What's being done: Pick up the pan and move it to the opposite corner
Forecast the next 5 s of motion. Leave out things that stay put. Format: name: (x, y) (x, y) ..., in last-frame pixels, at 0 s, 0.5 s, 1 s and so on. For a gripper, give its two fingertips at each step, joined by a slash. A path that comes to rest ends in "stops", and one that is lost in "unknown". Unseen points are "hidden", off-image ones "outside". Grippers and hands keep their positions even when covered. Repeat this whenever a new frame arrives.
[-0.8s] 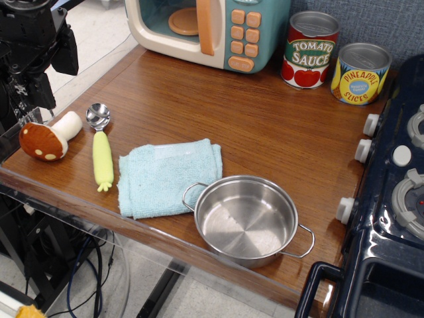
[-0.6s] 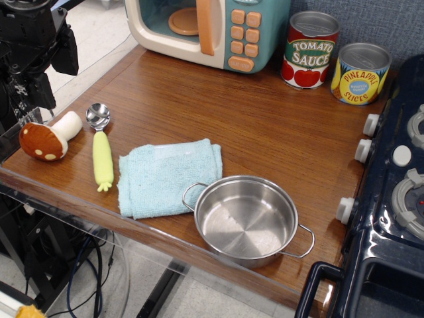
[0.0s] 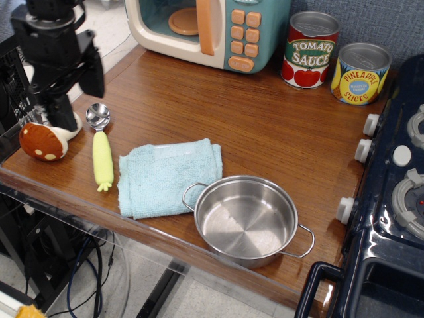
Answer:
silver metal pan: (246, 221) (246, 221) (246, 221) (246, 221) (249, 219) (253, 206) (254, 193) (232, 181) (201, 116) (161, 66) (147, 64)
light blue folded cloth: (170, 178) (170, 178) (170, 178) (170, 178) (170, 178) (168, 177) (165, 171) (159, 174) stops
black robot gripper: (70, 129)/(97, 96) (96, 167)/(139, 136) (123, 200)/(177, 171) (149, 221)/(208, 196) (177, 227)/(223, 208) (200, 226)/(222, 217) (208, 221)/(223, 213) (186, 201)/(201, 192) (159, 137)/(170, 130) (128, 87)/(137, 83) (121, 84)/(130, 80)

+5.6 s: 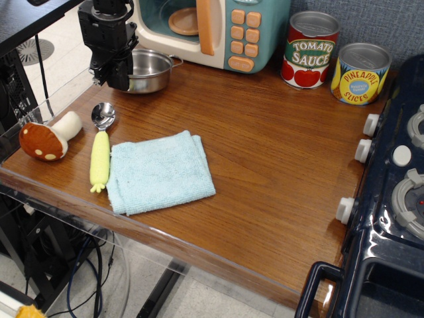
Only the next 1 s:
black robot gripper: (120, 89)/(129, 85) (112, 96)/(125, 83) (107, 102)/(127, 79)

